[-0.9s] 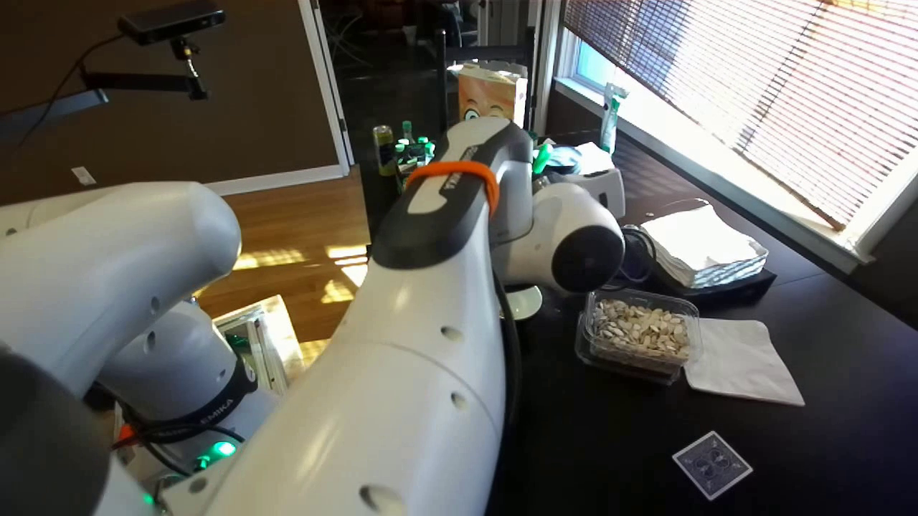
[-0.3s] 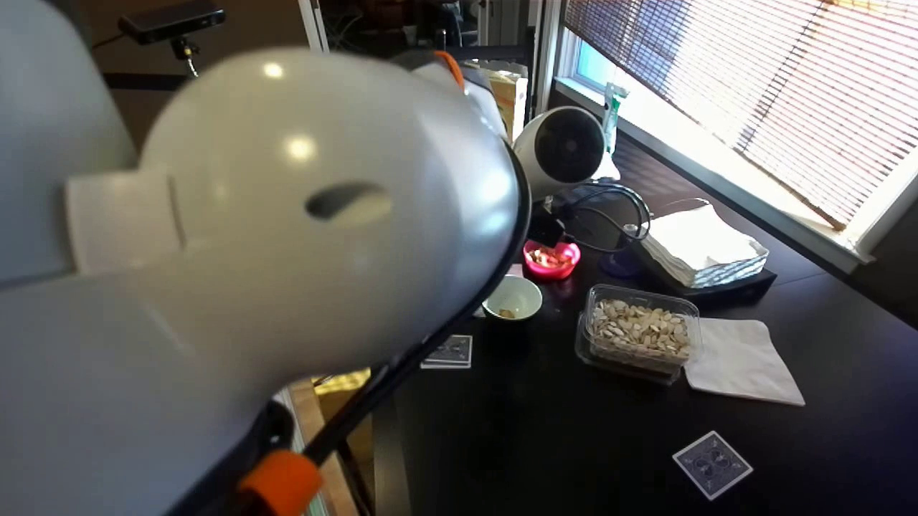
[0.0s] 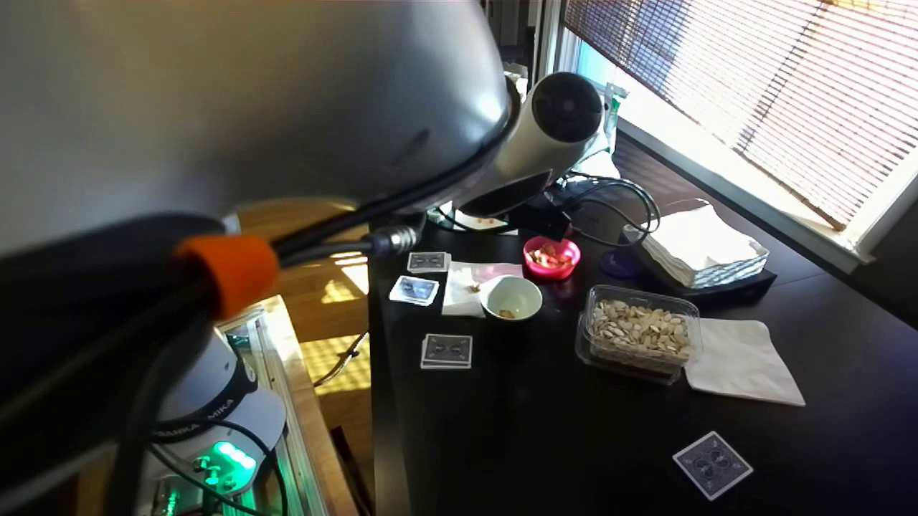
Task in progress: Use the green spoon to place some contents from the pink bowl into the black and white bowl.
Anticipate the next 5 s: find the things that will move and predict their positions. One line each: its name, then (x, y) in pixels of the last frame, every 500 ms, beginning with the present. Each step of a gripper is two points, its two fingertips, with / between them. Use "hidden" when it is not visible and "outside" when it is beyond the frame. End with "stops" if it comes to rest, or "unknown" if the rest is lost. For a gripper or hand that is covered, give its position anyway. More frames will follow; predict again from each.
green spoon: hidden (541, 235) (559, 251) (561, 263) (568, 273) (571, 276) (577, 284) (583, 292) (582, 295) stops
gripper: (527, 186)/(519, 183) (549, 215)/(540, 213) (568, 243)/(559, 241) (570, 258)/(561, 256) (580, 268)/(571, 265) (582, 269)/(573, 267) (587, 279)/(579, 277) (592, 287)/(583, 284) (591, 292)/(583, 289) (601, 293)/(574, 284) (620, 276)/(578, 264)

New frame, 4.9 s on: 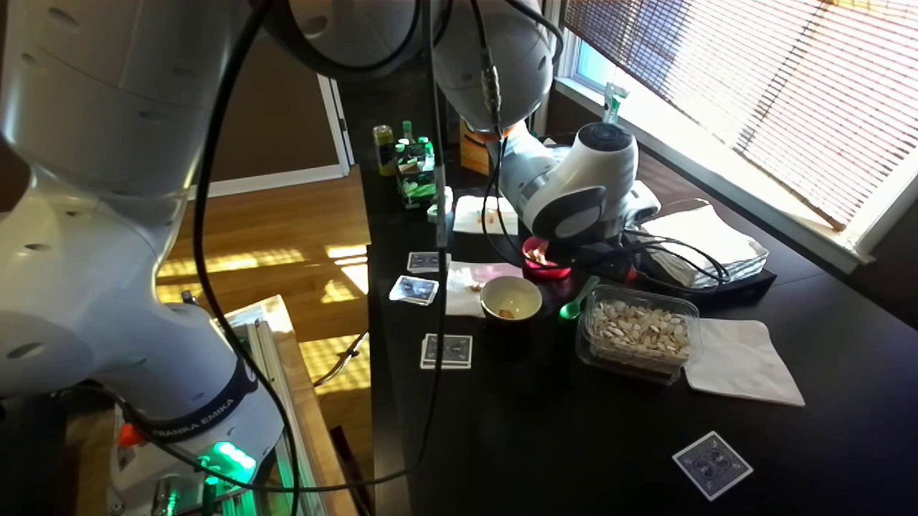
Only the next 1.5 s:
gripper: (618, 279)/(577, 267) (638, 257)/(594, 245) (621, 248)/(578, 229) (585, 230)/(546, 207)

